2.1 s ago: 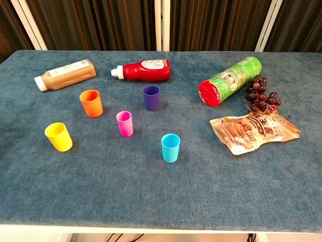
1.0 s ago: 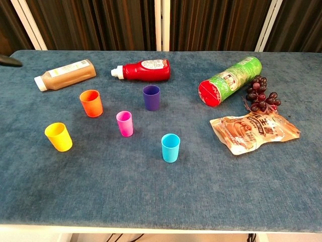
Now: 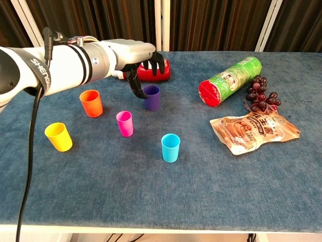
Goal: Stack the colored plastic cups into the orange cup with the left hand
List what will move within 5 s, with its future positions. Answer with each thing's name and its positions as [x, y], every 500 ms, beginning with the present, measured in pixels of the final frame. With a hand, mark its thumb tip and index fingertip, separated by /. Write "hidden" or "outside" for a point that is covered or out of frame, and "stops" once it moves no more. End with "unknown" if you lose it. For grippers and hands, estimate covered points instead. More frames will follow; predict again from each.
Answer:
purple plastic cup: [152, 98] [152, 98] [136, 83] [110, 66] [83, 84] [89, 93] [91, 102] stops
yellow plastic cup: [59, 137] [59, 137] [59, 137] [59, 137] [59, 137] [59, 137] [59, 137] [59, 137] [58, 137] [57, 135] [65, 115]
five-fingered robot hand: [147, 97]/[163, 73] [148, 102]/[159, 86] [134, 88]/[141, 70] [108, 71]/[114, 51] [81, 88]/[91, 71] [84, 92]/[99, 70] [54, 110]/[77, 80] [35, 140]/[61, 107] [50, 150]/[70, 122] [55, 144]/[67, 125] [64, 122]/[72, 104]

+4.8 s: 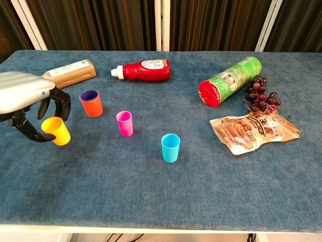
yellow plastic cup: [56, 131] [78, 93] [91, 77] [88, 84] [88, 95] [91, 101] hidden hidden [91, 101] stops
light blue plastic cup: [171, 148] [171, 148] [171, 148] [171, 148] [171, 148] [171, 148] [171, 148] [171, 148] [170, 148] [170, 148] [167, 139]
five-fingered robot hand: [55, 137]/[64, 120] [77, 98]/[84, 81] [93, 81]/[98, 65] [90, 87]/[94, 73] [89, 85]/[101, 62] [88, 118]/[118, 83] [102, 160]/[135, 118] [136, 159]/[168, 123] [154, 160]/[178, 133] [162, 158]/[178, 138] [164, 149]/[175, 129]

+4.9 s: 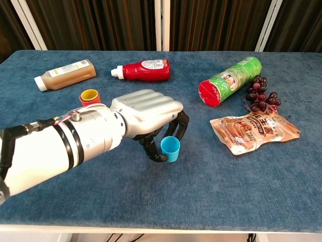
light blue plastic cup: [170, 149] [153, 100] [105, 76] [94, 78] [93, 92] [92, 100] [91, 100] hidden hidden hidden [91, 100]
pink plastic cup: hidden [125, 124] [125, 124] [125, 124] [125, 124] [125, 124] [125, 124] [125, 124] [125, 124] [125, 123] [105, 77]
five-fingered robot hand: [167, 158]/[178, 140] [151, 109]/[160, 87] [105, 82]/[109, 64] [94, 84]/[97, 66] [89, 87]/[102, 56] [94, 97]/[113, 60] [110, 118]/[134, 87] [115, 132]/[136, 106] [121, 133]/[134, 115] [127, 131]/[132, 118] [108, 85]/[112, 70]

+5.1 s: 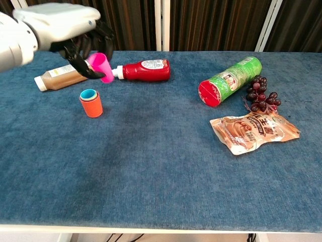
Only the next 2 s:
pink plastic cup: [102, 68] [73, 75] [79, 84] [88, 96] [90, 99]
five-fingered robot hand: [105, 76]/[108, 60] [77, 81]/[79, 69] [83, 90]/[85, 77] [83, 85]/[96, 41] outside

